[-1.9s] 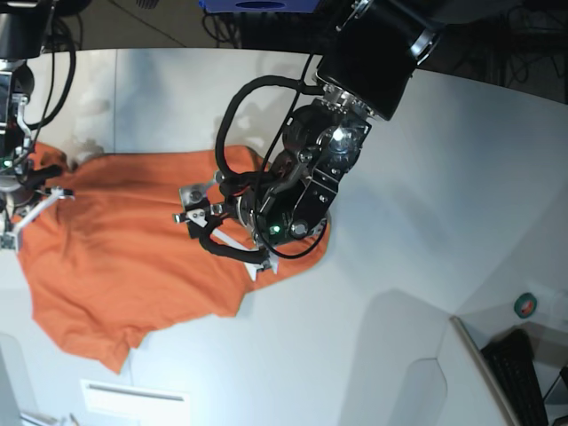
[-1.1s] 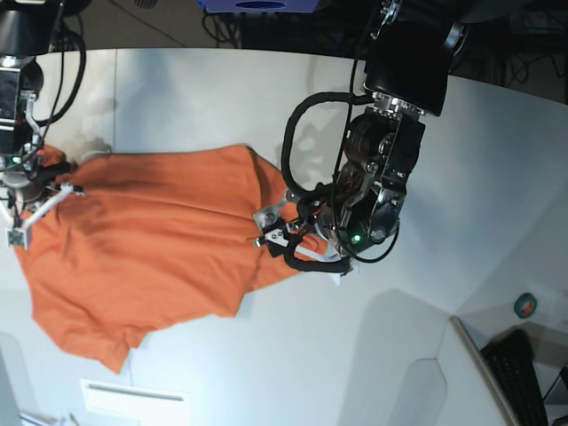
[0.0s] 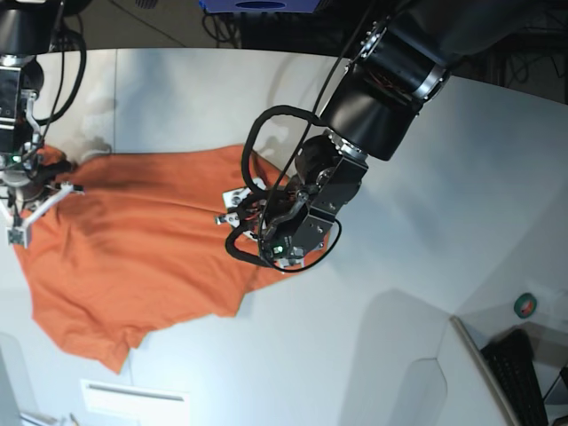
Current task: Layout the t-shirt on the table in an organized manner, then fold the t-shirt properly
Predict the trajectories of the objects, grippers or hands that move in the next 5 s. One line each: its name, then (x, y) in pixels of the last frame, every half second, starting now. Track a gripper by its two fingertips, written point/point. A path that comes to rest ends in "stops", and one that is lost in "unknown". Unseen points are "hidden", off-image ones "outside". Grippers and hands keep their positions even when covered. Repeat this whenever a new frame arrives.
orange t-shirt: (154, 242) (157, 240) (166, 234) (179, 227) (183, 227) (182, 226) (169, 258) (140, 335) (114, 415) (188, 305) (201, 255)
robot's left gripper: (287, 190)/(248, 200) (274, 191)/(273, 191) (334, 146)/(333, 147) (356, 139)/(355, 139) (357, 145)/(356, 146) (360, 146)/(359, 146) (336, 269)/(335, 270) outside outside (358, 224)/(357, 225) (363, 177)/(362, 178)
robot's right gripper: (40, 216)/(39, 216) (39, 215)/(39, 215) (61, 179)/(61, 179) (27, 157)/(18, 147) (56, 149)/(47, 141) (51, 144)/(51, 143) outside outside outside (31, 209)/(30, 208) (36, 161)/(36, 161)

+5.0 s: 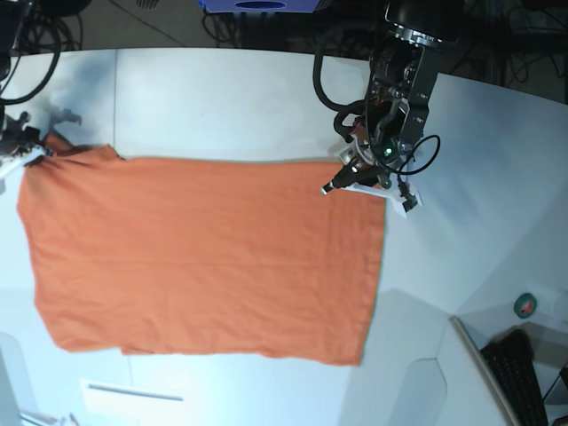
robot's left gripper: (363, 177)/(362, 178) (375, 142)/(340, 166) (399, 189)/(399, 189) (414, 156)/(414, 156) (448, 152)/(448, 152) (473, 141)/(473, 141) (487, 142)/(487, 142) (479, 132)/(479, 132) stops
robot's right gripper: (36, 163)/(35, 163) (40, 158)/(32, 154) (4, 180)/outside (21, 148)/(21, 147) (54, 189)/(53, 189) (68, 150)/(67, 149) (61, 167)/(61, 167) (80, 144)/(79, 143) (73, 171)/(72, 171) (82, 157)/(81, 157) (82, 152)/(81, 151)

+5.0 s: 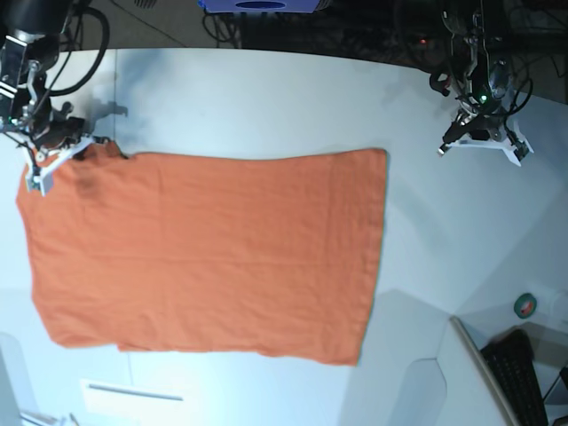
robot's left gripper: (480, 136)/(480, 136) (479, 136)/(479, 136) (445, 141)/(431, 158) (441, 131)/(412, 161) (442, 131)/(413, 162) (442, 131)/(412, 162) (435, 130)/(406, 160) (413, 140)/(385, 171) (411, 152)/(383, 183) (400, 157)/(371, 187) (385, 167)/(380, 171)
robot's right gripper: (82, 152)/(81, 151) (92, 146)/(91, 146) (45, 158)/(44, 158) (61, 142)/(61, 142) (62, 116)/(62, 115) (56, 137)/(56, 137) (84, 120)/(83, 119) (46, 152)/(37, 149) (24, 132)/(9, 109) (51, 121)/(35, 98) (51, 121)/(35, 98)

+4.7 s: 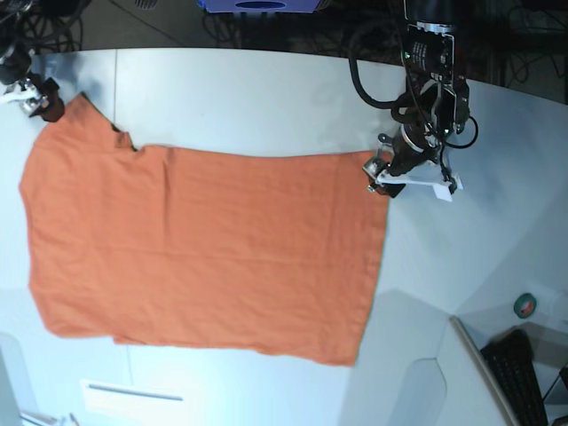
orange t-shirt: (200, 243) (199, 243) (199, 242) (199, 242) (199, 242) (199, 235) (200, 225) (201, 226) (202, 239) (206, 247) (207, 249)
robot's left gripper: (395, 161)/(376, 181) (379, 166)/(379, 167) (378, 166)/(377, 167) (378, 167)/(378, 167) (378, 167)/(378, 167) (377, 160)/(377, 160) (379, 142)/(379, 142) (375, 173)/(375, 174) (392, 193)/(392, 194) (396, 209)/(396, 209) (393, 213)/(393, 213)
robot's right gripper: (51, 121)/(35, 98) (66, 130)/(49, 108) (68, 131)/(52, 110) (68, 130)/(55, 115) (68, 126)/(66, 124) (51, 122)/(50, 122) (51, 124)/(51, 124) (44, 168)/(43, 167) (53, 207)/(52, 206) (54, 217)/(53, 216) (62, 238)/(61, 237)

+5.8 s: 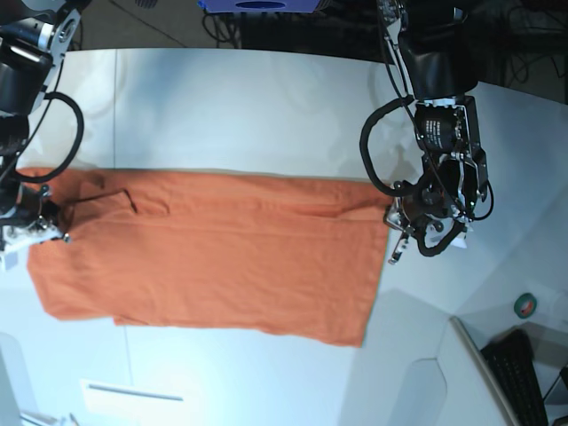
orange t-shirt: (207, 250) (207, 250) (207, 250) (207, 250) (207, 250) (207, 250) (207, 250) (209, 248) (213, 243) (216, 240) (216, 236)
robot's left gripper: (390, 226)/(390, 226) (394, 223)/(393, 224) (396, 225)/(395, 226) (402, 225)/(393, 245) (424, 236)/(406, 263) (390, 228)/(390, 228) (379, 205)/(379, 205) (383, 193)/(383, 193) (385, 187)/(385, 187) (391, 191)/(391, 191) (390, 192)/(390, 192)
robot's right gripper: (59, 237)/(58, 237) (59, 238)/(58, 237) (59, 238)/(58, 237) (63, 242)/(52, 233) (34, 236)/(21, 225) (46, 213)/(46, 213) (50, 193)/(49, 192) (50, 177)/(50, 176) (37, 172)/(36, 171) (46, 188)/(46, 187) (52, 175)/(52, 175)

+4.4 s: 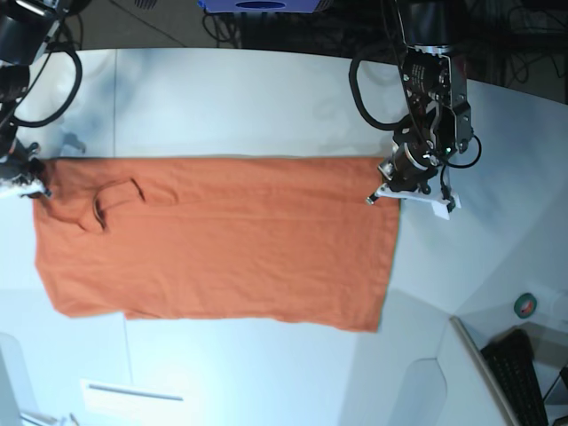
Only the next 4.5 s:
orange t-shirt: (217, 240) (216, 240) (216, 224) (231, 181) (237, 168) (238, 166) (238, 166) (238, 166) (236, 156) (236, 154)
robot's left gripper: (390, 192)/(390, 192) (388, 193)/(388, 193) (400, 172)/(400, 172) (425, 121)/(425, 121) (429, 116)/(429, 116) (431, 114)/(430, 115) (426, 126)/(426, 126) (419, 116)/(419, 116) (421, 104)/(421, 104) (464, 133)/(464, 133)
robot's right gripper: (36, 199)/(36, 198) (52, 178)/(52, 178) (48, 150)/(48, 149) (48, 114)/(47, 114) (47, 91)/(47, 91) (55, 117)/(55, 117) (60, 102)/(59, 102) (62, 95)/(62, 95) (55, 84)/(55, 84) (25, 160)/(25, 160)

